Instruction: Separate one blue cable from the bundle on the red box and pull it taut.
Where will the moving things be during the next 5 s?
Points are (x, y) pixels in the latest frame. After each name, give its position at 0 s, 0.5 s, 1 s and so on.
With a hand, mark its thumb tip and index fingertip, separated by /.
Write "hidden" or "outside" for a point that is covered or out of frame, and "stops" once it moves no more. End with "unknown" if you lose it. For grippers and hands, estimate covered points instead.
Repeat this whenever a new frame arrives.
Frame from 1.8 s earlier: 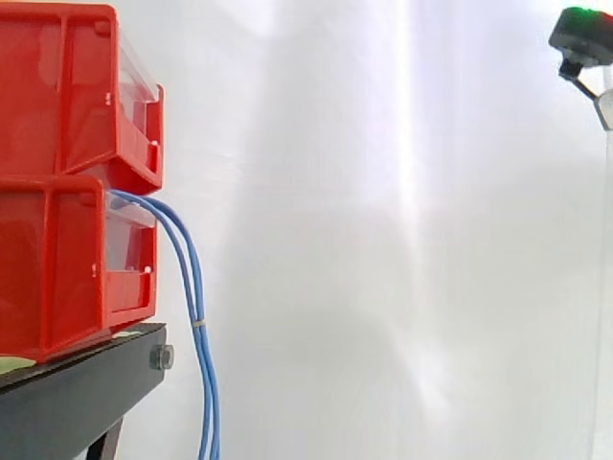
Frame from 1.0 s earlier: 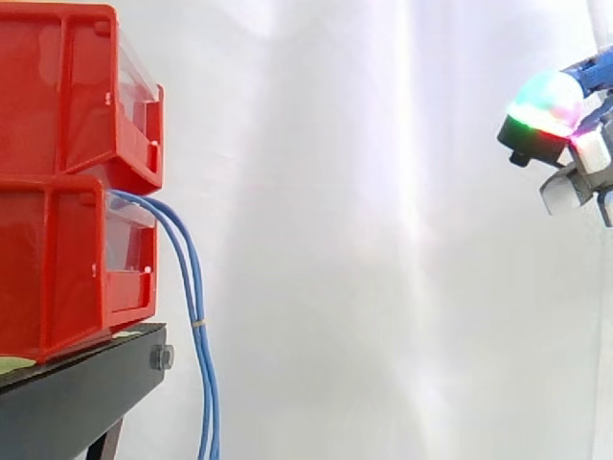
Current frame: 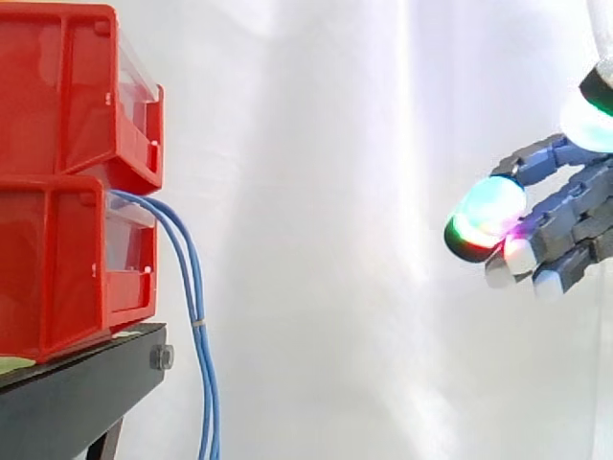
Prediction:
five-fingered robot hand: (572, 122)/(467, 217) (535, 178)/(435, 264) (498, 235)/(402, 312) (462, 291)/(369, 360) (379, 348)/(298, 407) (292, 392)/(215, 441) (239, 410)/(155, 455) (235, 380)/(144, 442) (241, 322)/(167, 375) (250, 322)/(182, 362) (256, 338)/(193, 366)

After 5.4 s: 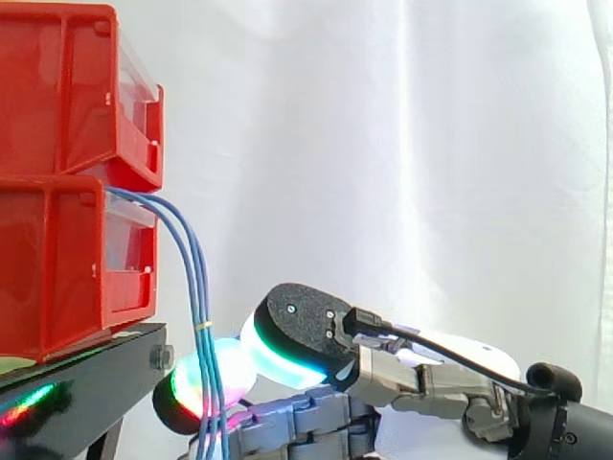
blue cable with yellow tape: (206, 295) (206, 295) (207, 294) (209, 293) (214, 293) (233, 288) (261, 282) (289, 275) (311, 248) (331, 215) (286, 240)
blue cable: (194, 301) (194, 301) (197, 300) (199, 299) (204, 299) (223, 294) (251, 285) (280, 277) (296, 244) (308, 204) (273, 233)
blue cable: (201, 298) (201, 298) (203, 297) (205, 296) (210, 296) (230, 292) (258, 286) (286, 280) (307, 249) (325, 211) (283, 241)
five-fingered robot hand: (251, 351)/(195, 373) (248, 420)/(184, 438) (224, 401)/(163, 425) (200, 383)/(141, 413) (212, 378)/(153, 426) (240, 353)/(182, 407) (274, 315)/(217, 362) (307, 276)/(252, 318) (321, 229)/(269, 271) (329, 179)/(282, 224) (290, 215)/(238, 260)

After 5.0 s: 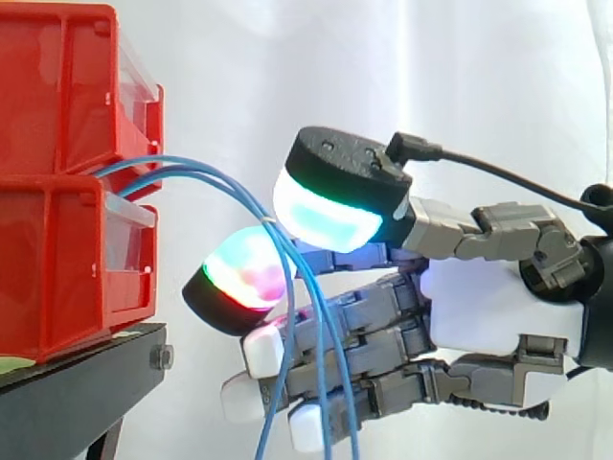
blue cable with yellow tape: (286, 240) (297, 243) (343, 236) (341, 226) (284, 219) (285, 238) (272, 240) (295, 240) (312, 238) (309, 235) (317, 245)
blue cable: (273, 233) (291, 245) (315, 229) (311, 218) (276, 222) (276, 239) (262, 245) (285, 239) (303, 234) (302, 231) (305, 236)
blue cable: (283, 241) (294, 248) (335, 236) (333, 225) (281, 223) (282, 241) (268, 244) (291, 242) (309, 238) (307, 236) (315, 244)
five-fingered robot hand: (290, 215)/(238, 260) (305, 243)/(261, 264) (355, 215)/(316, 258) (354, 191)/(317, 248) (292, 184)/(253, 238) (288, 226)/(252, 253) (295, 275)/(239, 260) (299, 240)/(258, 246) (302, 212)/(272, 235) (300, 211)/(271, 236) (305, 217)/(280, 247)

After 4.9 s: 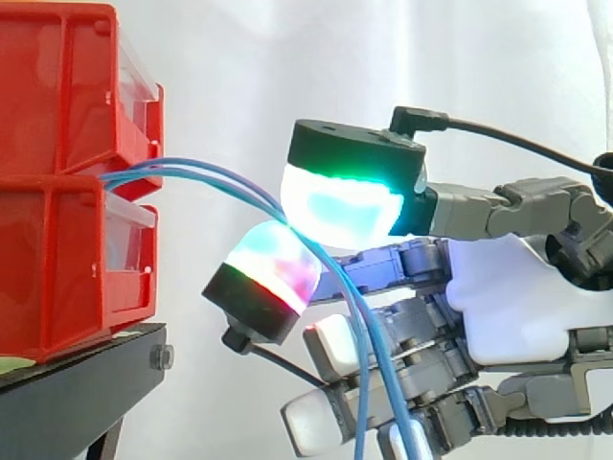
blue cable with yellow tape: (312, 245) (338, 241) (343, 236) (354, 233) (356, 217) (355, 199) (368, 186) (381, 188) (377, 190) stops
blue cable: (302, 237) (320, 231) (326, 231) (330, 225) (331, 208) (331, 188) (339, 174) (348, 175) (347, 178) (350, 182) (352, 182)
blue cable: (310, 245) (333, 240) (339, 239) (350, 234) (350, 216) (347, 195) (358, 182) (371, 184) (370, 188) (374, 194) (379, 195)
five-fingered robot hand: (301, 218)/(277, 248) (324, 215)/(294, 243) (374, 236)/(318, 252) (363, 219)/(333, 249) (362, 202)/(330, 230) (367, 186)/(324, 209) (354, 156)/(326, 194) (346, 163)/(332, 192) (351, 167)/(333, 195) (358, 169)/(331, 196) (364, 166)/(334, 193)

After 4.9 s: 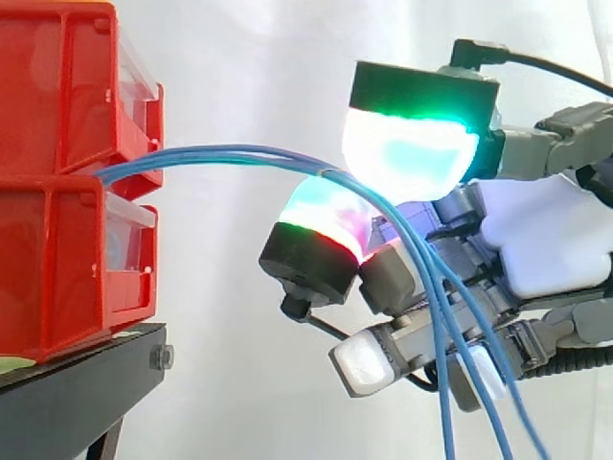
blue cable with yellow tape: (370, 194) (397, 181) (405, 186) (398, 178) (382, 167) (380, 165) (396, 135) (392, 132) (391, 130) (391, 133) (392, 139)
blue cable: (352, 186) (351, 166) (352, 166) (349, 158) (342, 152) (339, 142) (356, 112) (356, 109) (355, 108) (298, 156) (203, 237)
blue cable: (376, 199) (390, 177) (403, 186) (397, 177) (383, 167) (385, 165) (401, 136) (395, 131) (390, 127) stops
five-fingered robot hand: (364, 172)/(330, 196) (363, 144)/(347, 178) (367, 150)/(351, 178) (370, 140)/(346, 169) (364, 136)/(343, 166) (361, 133)/(337, 159) (374, 99)/(340, 120) (375, 98)/(345, 115) (376, 97)/(341, 114) (372, 95)/(338, 113) (364, 93)/(334, 112)

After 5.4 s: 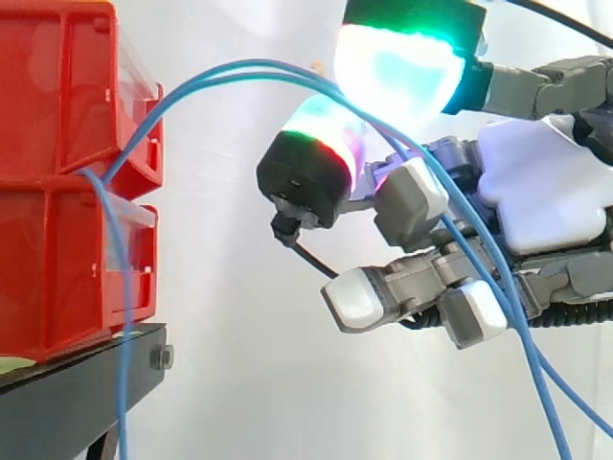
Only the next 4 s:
blue cable with yellow tape: (393, 144) (393, 145) (396, 146) (400, 150) (403, 155) (404, 143) (404, 126) (407, 131) (412, 150)
blue cable: (127, 302) (146, 301) (142, 301) stops
blue cable: (388, 130) (393, 133) (403, 138) (405, 142) (405, 145) (388, 139) (368, 131) (348, 171) (330, 244)
five-fingered robot hand: (357, 92)/(331, 111) (354, 95)/(331, 118) (359, 101)/(337, 125) (362, 107)/(342, 134) (364, 112)/(348, 143) (372, 108)/(356, 136) (383, 101)/(366, 124) (390, 110)/(373, 133) (396, 129)/(377, 155)

